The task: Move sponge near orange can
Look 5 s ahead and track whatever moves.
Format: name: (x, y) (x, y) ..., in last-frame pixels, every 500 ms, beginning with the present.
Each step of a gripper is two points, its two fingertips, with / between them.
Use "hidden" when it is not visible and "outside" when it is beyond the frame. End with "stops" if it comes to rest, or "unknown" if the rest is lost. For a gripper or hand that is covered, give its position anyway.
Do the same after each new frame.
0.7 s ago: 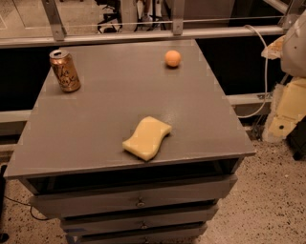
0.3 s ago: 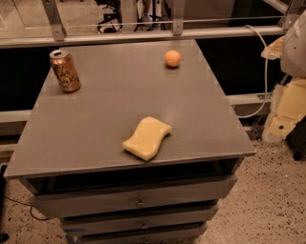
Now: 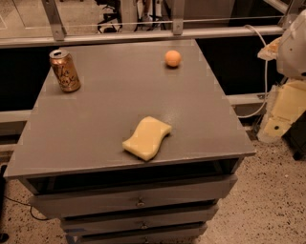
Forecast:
yellow sponge: (147, 138) (147, 138) (147, 138) (147, 138) (147, 138) (145, 131) (145, 129) (146, 128) (147, 128) (159, 119) (158, 105)
robot gripper: (264, 139)/(258, 56) (224, 143)/(221, 69) (195, 148)/(194, 80) (172, 153)/(173, 90) (163, 157)/(165, 97) (157, 148)/(158, 111) (157, 142)/(157, 115) (159, 138)/(159, 116) (162, 134)/(161, 116) (175, 124)/(174, 107) (175, 110)/(174, 93)

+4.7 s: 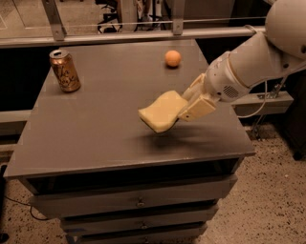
yellow sponge: (164, 112) (156, 101) (148, 91) (139, 79) (126, 69) (115, 68) (107, 69) (102, 71) (97, 72) (94, 72) (92, 72)
robot gripper: (180, 117)/(180, 100) (172, 107)/(172, 90) (163, 96)/(164, 80) (154, 84)/(154, 68) (140, 72)/(141, 58) (129, 71)/(130, 58) (121, 72)/(122, 59) (115, 73)/(116, 60) (110, 74)/(111, 61) (107, 74)/(108, 61) (105, 75)/(106, 61)

